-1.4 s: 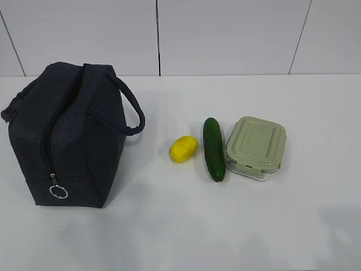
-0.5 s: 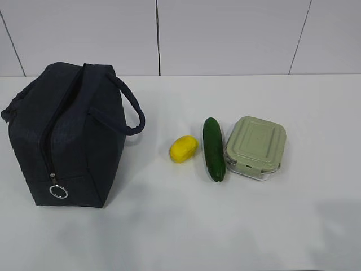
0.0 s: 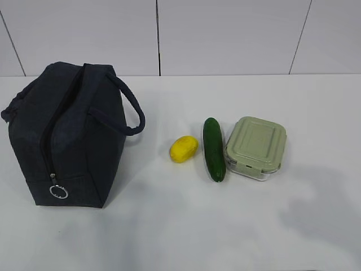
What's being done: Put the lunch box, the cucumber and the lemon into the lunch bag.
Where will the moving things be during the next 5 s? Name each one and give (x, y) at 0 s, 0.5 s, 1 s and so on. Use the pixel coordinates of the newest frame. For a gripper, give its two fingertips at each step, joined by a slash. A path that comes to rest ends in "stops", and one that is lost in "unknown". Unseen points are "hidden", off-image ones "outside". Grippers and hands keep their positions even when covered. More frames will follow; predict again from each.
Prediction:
robot's right gripper: outside/(274, 109) outside (322, 152)/(342, 160) (284, 136)/(296, 144) (281, 120)/(287, 130) (299, 124)/(305, 133) (296, 117)/(311, 138) (289, 128)/(303, 150) (278, 140)/(289, 159) (279, 137)/(291, 155) (277, 144)/(289, 162)

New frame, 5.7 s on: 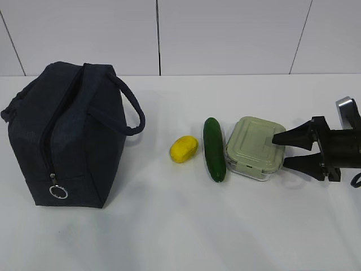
green-lidded lunch box: (256, 148) (252, 146) (250, 146) (250, 146) (250, 146) (250, 146) (248, 146) (247, 145) (247, 145) (246, 145) (243, 144)
robot's right gripper: (274, 141)/(284, 161) (272, 129)/(280, 148) (271, 129)/(280, 148) (271, 134)/(280, 152) (269, 134)/(277, 153) (268, 138)/(275, 158) (259, 138)/(267, 158) (260, 137)/(268, 157) (256, 140)/(265, 159) (256, 141)/(263, 156) (256, 140)/(262, 153)

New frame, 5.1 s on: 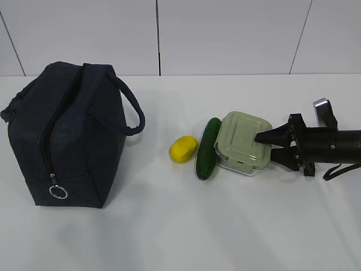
navy lunch bag: (69, 134) (69, 134) (69, 134) (69, 134) (69, 134) (69, 134) (69, 134) (69, 134) (69, 134) (69, 134) (90, 129)
green-lidded lunch box: (243, 143) (242, 146) (241, 147) (241, 149) (243, 149) (245, 141) (246, 120) (231, 103) (194, 81) (160, 64) (142, 62)
robot's left gripper: outside outside outside outside outside outside outside outside outside (11, 95)/(29, 94) (50, 105)/(51, 105)
robot's right gripper: (256, 140)/(262, 153) (255, 142)/(260, 155) (254, 143)/(260, 156) (254, 145)/(260, 157) (255, 146)/(261, 157) (257, 137)/(263, 148) (260, 117)/(266, 128) (239, 100)/(245, 112) (202, 68)/(209, 82) (171, 57)/(180, 73) (152, 59)/(161, 76)

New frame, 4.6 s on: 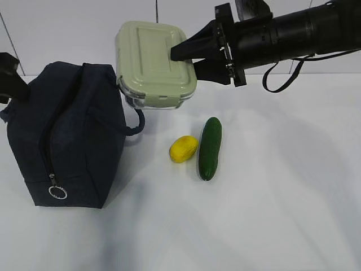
navy lunch bag: (69, 134) (93, 128) (95, 121) (83, 112) (93, 108) (99, 116) (100, 128) (100, 135) stops
green-lidded lunch box: (156, 65) (140, 62) (135, 69) (137, 85) (128, 89) (117, 100) (109, 118) (105, 131) (103, 137) (102, 141) (105, 141)
robot's left gripper: (15, 98)/(32, 97) (57, 103)/(58, 103) (88, 78)/(89, 77) (90, 61)/(91, 60) (107, 58)/(107, 58) (115, 68)/(115, 67) (118, 88)/(118, 87) (120, 100)/(120, 99) (119, 102)/(119, 102) (120, 103)/(120, 102) (121, 99)/(121, 98)
robot's right gripper: (168, 59)/(176, 74) (151, 57)/(160, 74) (150, 53)/(160, 69) (153, 85)/(163, 99) (134, 80)/(144, 94) (126, 95)/(137, 108) (115, 116)/(126, 127) (116, 129)/(127, 140) (113, 127)/(127, 142) (112, 124)/(125, 140) (125, 126)/(143, 137)

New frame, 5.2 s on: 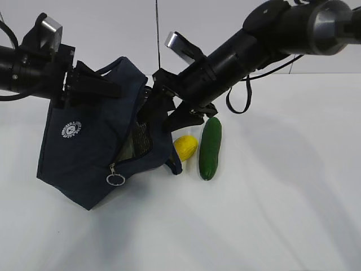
navy lunch bag: (103, 135) (103, 136) (103, 136) (102, 137) (101, 138) (100, 139) (97, 141) (95, 137) (98, 130) stops
green cucumber: (210, 148) (210, 148) (210, 148) (210, 148) (210, 149) (209, 141) (206, 119) (157, 112) (128, 120) (122, 127) hidden
robot's left gripper: (122, 94)/(122, 94) (122, 94)/(122, 94) (122, 95)/(122, 95) (120, 103)/(121, 102) (120, 103)/(120, 103) (120, 103)/(120, 103) (115, 112)/(116, 111) (104, 100)/(104, 99) (105, 82)/(106, 81) (105, 82)/(106, 82) (105, 86)/(105, 85)
robot's right gripper: (139, 121)/(160, 130) (190, 112)/(215, 115) (198, 121)/(223, 123) (195, 138)/(218, 140) (198, 144)/(221, 145) (203, 149)/(219, 150) (198, 123)/(214, 123) (143, 105)/(157, 112) (108, 110)/(123, 118) (103, 111)/(121, 121) (101, 107)/(120, 118)

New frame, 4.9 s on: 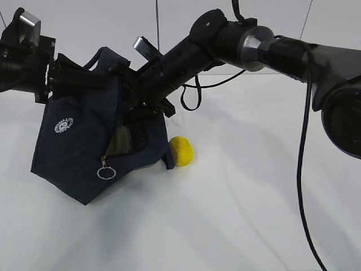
navy lunch bag: (98, 130) (90, 131) (84, 130) (78, 130) stops
robot's left gripper: (105, 85)/(105, 85) (84, 92)/(84, 92) (54, 95)/(55, 95) stops
robot's right gripper: (102, 110)/(120, 121) (114, 85)/(133, 94) (131, 90)/(151, 97) (145, 85)/(166, 88) (177, 114)/(198, 114) (180, 122)/(201, 121) (177, 124)/(197, 123) (173, 132)/(193, 131) (172, 141)/(190, 140) (171, 146)/(190, 144) (165, 148)/(188, 146)

